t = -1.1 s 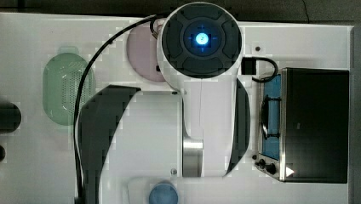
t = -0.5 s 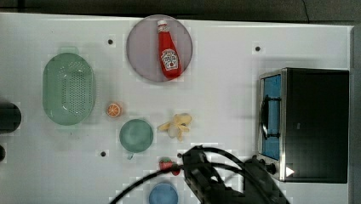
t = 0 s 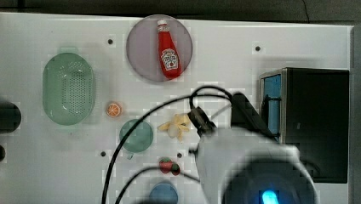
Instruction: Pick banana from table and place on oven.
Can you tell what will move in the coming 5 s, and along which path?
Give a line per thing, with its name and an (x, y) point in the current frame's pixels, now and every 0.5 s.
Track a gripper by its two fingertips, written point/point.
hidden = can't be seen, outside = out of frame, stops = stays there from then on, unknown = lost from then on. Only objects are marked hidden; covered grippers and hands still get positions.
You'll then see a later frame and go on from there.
peeled yellow toy banana: (177, 126) (177, 126) (177, 126) hidden (173, 120) (175, 113) (185, 108) (220, 95) (261, 97) (298, 111) (323, 121)
gripper: (223, 156)/(200, 121) (202, 143)/(185, 120) (192, 124)/(175, 103) (184, 139)/(169, 122) (176, 135)/(166, 126) (174, 125)/(168, 118) (181, 123)/(173, 115) (210, 114)/(202, 101) (273, 125)/(265, 113) (330, 137)/(321, 127) (334, 141)/(319, 132)

